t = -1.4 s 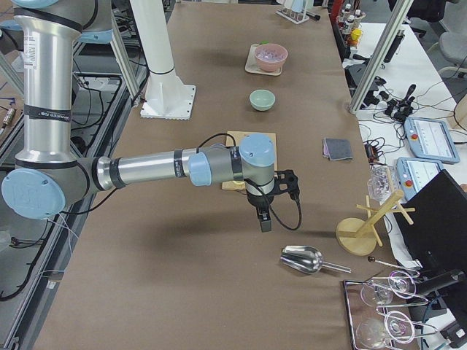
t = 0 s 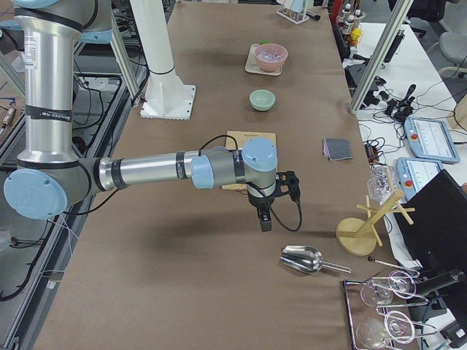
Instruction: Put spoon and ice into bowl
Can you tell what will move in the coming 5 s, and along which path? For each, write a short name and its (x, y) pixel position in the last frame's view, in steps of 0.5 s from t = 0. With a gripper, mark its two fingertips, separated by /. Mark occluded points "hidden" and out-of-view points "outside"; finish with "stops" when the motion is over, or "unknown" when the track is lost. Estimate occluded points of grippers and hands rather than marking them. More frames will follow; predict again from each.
white spoon: hidden hidden hidden hidden hidden (251, 155) (251, 155) (251, 155) (251, 155) (256, 140) (261, 124)
robot's left gripper: outside outside outside outside outside outside (272, 5)/(273, 9) (272, 8)/(274, 12) (272, 8)/(274, 12) (272, 9)/(274, 13) (274, 19)/(276, 23)
robot's right gripper: (260, 204)/(265, 228) (259, 201)/(265, 225) (259, 196)/(265, 219) (261, 181)/(265, 202) (267, 155)/(268, 173) (262, 143)/(261, 157) (254, 150)/(253, 161) (255, 152)/(254, 161) (256, 153)/(255, 160) (257, 155)/(257, 156) (268, 131)/(267, 132)

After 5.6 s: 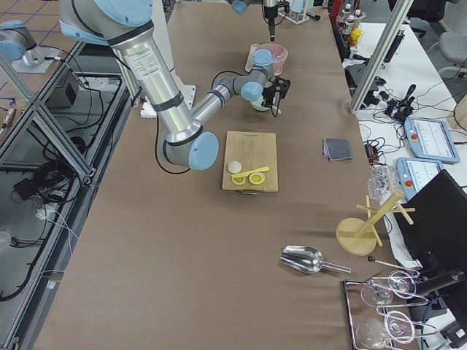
robot's left gripper: (272, 34)/(272, 40) (269, 40)/(269, 47) (268, 44)/(267, 51) (269, 49)/(268, 56) (269, 51)/(267, 57) (269, 53)/(267, 58) stops
robot's right gripper: (271, 106)/(270, 107) (271, 101)/(271, 102) (268, 99)/(268, 100) (273, 90)/(267, 100) (273, 91)/(266, 105) (273, 95)/(267, 110) (275, 100)/(269, 116) (274, 110)/(269, 127) (275, 118)/(270, 136) (275, 120)/(270, 139) (275, 127)/(271, 146)

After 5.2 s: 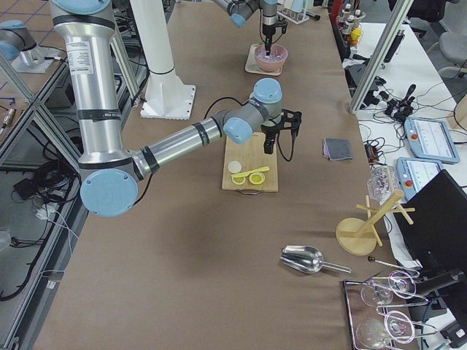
clear ice cube: (268, 55) (268, 65) (268, 75) (267, 84) (265, 92) (262, 99) stops
robot's left gripper: (268, 53)/(268, 55) (272, 49)/(272, 51) (270, 67)/(270, 69) (267, 85)/(268, 87) (265, 89)/(265, 92) (270, 56)/(269, 65) (280, 15)/(276, 24) outside/(271, 3) outside outside outside
robot's right gripper: (275, 131)/(271, 151) (269, 151)/(267, 172) (256, 169)/(256, 190) (250, 183)/(250, 206) (248, 186)/(248, 209) (248, 185)/(249, 207) (250, 185)/(252, 208) (255, 185)/(258, 208) (256, 192)/(259, 216) (254, 197)/(259, 221) (253, 199)/(258, 223)

